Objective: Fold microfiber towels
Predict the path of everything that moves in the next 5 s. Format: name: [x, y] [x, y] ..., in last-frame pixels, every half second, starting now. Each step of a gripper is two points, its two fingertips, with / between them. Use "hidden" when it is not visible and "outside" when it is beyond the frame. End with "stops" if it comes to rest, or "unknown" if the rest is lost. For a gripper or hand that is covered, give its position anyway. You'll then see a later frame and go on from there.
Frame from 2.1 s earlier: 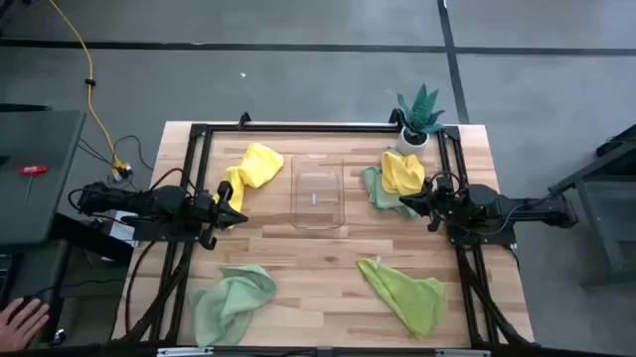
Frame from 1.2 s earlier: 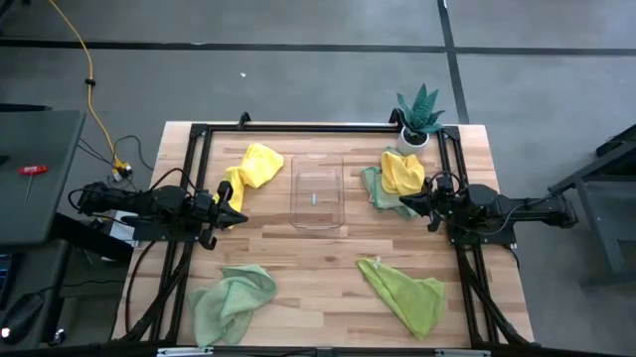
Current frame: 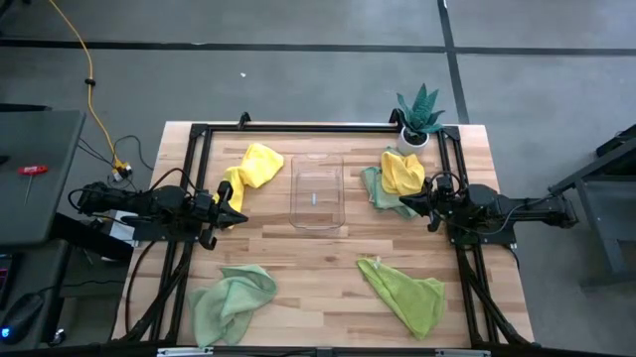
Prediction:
clear plastic container: [317, 191] [317, 191] [317, 191] [317, 191] [317, 191] [317, 191] [317, 191] [317, 191] [317, 191] [321, 181] [324, 162]
robot's left gripper: [249, 221]/[248, 221] [249, 221]/[248, 221] [246, 217]/[246, 218] [250, 188]/[250, 188] [290, 209]/[290, 209] [294, 209]/[294, 209] [290, 199]/[290, 199] [288, 201]/[288, 201] [300, 254]/[300, 254] [318, 237]/[318, 237] [317, 197]/[317, 197]
robot's right gripper: [399, 199]/[399, 199] [402, 187]/[402, 187] [427, 150]/[427, 150] [398, 164]/[398, 164] [403, 191]/[411, 187] [403, 197]/[411, 193] [403, 190]/[403, 190] [384, 184]/[384, 184] stops

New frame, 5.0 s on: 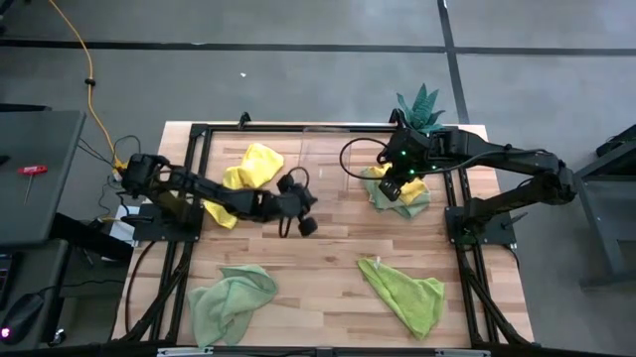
yellow microfiber towel: [400, 179] [395, 185] [373, 210] [356, 227] [351, 232] [350, 233] [345, 233] [335, 234] [329, 235] stops
robot's left gripper: [317, 197]/[317, 197] [320, 184]/[320, 184] [318, 212]/[318, 217] [319, 209]/[317, 225] [323, 217]/[321, 232] [321, 222]/[321, 223] [318, 220]/[318, 220] [291, 232]/[291, 232] [282, 254]/[282, 254] [286, 254]/[286, 254] [287, 256]/[287, 256]
robot's right gripper: [382, 180]/[382, 180] [368, 190]/[368, 190] [341, 215]/[341, 215] [329, 222]/[329, 222] [324, 225]/[324, 225] [324, 226]/[324, 226] [325, 222]/[326, 221] [351, 222]/[354, 214] [343, 222]/[346, 213] [330, 220]/[333, 213] [328, 218]/[329, 217]

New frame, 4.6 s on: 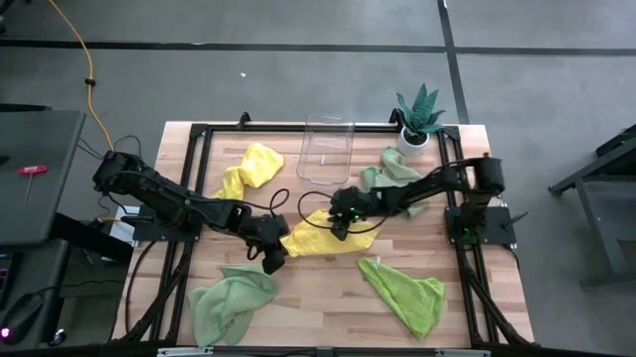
yellow microfiber towel: [329, 235] [329, 231] [332, 222] [335, 207] [337, 192] [325, 195] [318, 208] [317, 204] [317, 203] [322, 215] [333, 233]
robot's left gripper: [287, 255]/[287, 255] [286, 256]/[286, 256] [288, 230]/[288, 230] [277, 196]/[277, 196] [262, 192]/[262, 192] [267, 182]/[267, 182] [271, 199]/[271, 199] [272, 198]/[272, 198] [260, 186]/[260, 186] [260, 230]/[260, 230] [266, 257]/[266, 257]
robot's right gripper: [327, 220]/[330, 214] [327, 218]/[327, 218] [341, 204]/[341, 204] [353, 198]/[353, 198] [359, 171]/[359, 171] [357, 174]/[357, 174] [358, 205]/[358, 205] [350, 195]/[350, 195] [355, 187]/[355, 187] [361, 227]/[361, 227] [372, 244]/[372, 244]

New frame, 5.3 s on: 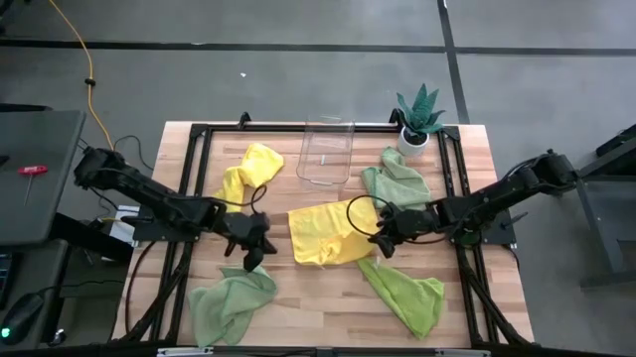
yellow microfiber towel: [333, 233] [333, 233] [333, 233] [330, 231] [326, 230] [324, 231] [324, 228] [327, 222] stops
robot's left gripper: [278, 252]/[278, 252] [303, 251]/[302, 259] [323, 257]/[322, 270] [321, 256]/[321, 257] [294, 253]/[294, 253] [282, 246]/[282, 246] [292, 234]/[292, 234] [293, 204]/[293, 204] [294, 205]/[294, 205] [292, 200]/[294, 203] [288, 190]/[292, 197]
robot's right gripper: [368, 240]/[368, 240] [367, 237]/[367, 237] [367, 237]/[367, 237] [367, 237]/[367, 237] [365, 235]/[365, 235] [356, 250]/[356, 250] [357, 233]/[357, 233] [366, 211]/[366, 211] [368, 211]/[368, 211] [367, 210]/[368, 210] [365, 202]/[377, 196]

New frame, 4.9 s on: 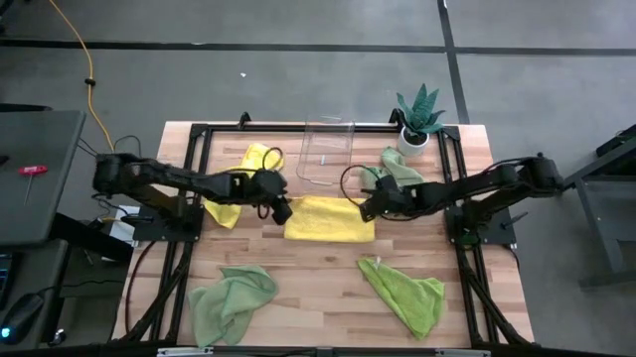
robot's left gripper: [287, 192]/[291, 199] [292, 213]/[294, 221] [290, 237]/[288, 247] [295, 231]/[293, 241] [292, 229]/[290, 239] [291, 232]/[289, 241] [286, 244]/[286, 245] [285, 245]/[285, 245] [286, 225]/[286, 225] [285, 224]/[285, 224] [283, 219]/[284, 222]
robot's right gripper: [364, 202]/[375, 197] [369, 228]/[377, 218] [364, 239]/[367, 223] [368, 248]/[366, 231] [367, 249]/[365, 235] [367, 248]/[366, 239] [366, 246]/[366, 245] [365, 252]/[365, 252] [363, 230]/[363, 230] [366, 224]/[366, 224] [363, 219]/[369, 216]

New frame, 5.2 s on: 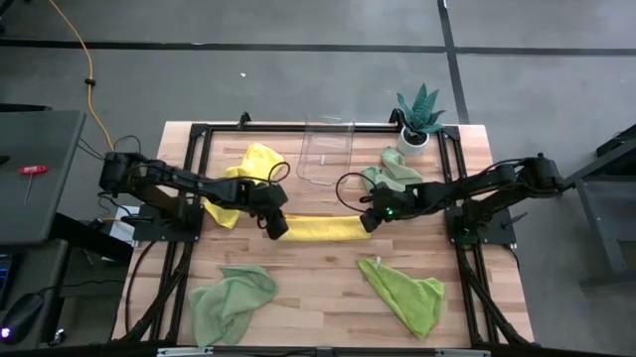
yellow microfiber towel: [324, 228] [324, 228] [324, 228] [324, 228] [324, 228] [344, 228] [358, 224] [356, 222] [348, 222] [340, 222] [338, 222]
robot's left gripper: [280, 212]/[283, 218] [286, 205]/[289, 214] [285, 218]/[289, 226] [282, 222]/[285, 231] [282, 222]/[286, 230] [300, 219]/[303, 228] [302, 220]/[302, 221] [316, 228]/[316, 228] stops
robot's right gripper: [361, 218]/[369, 212] [366, 226]/[374, 220] [365, 226]/[374, 225] [361, 228]/[371, 228] [357, 228]/[365, 228] [374, 228]/[375, 228] [394, 220]/[394, 220] [382, 220]/[382, 220] [352, 220]/[352, 220] [329, 225]/[329, 225] [326, 223]/[328, 224]

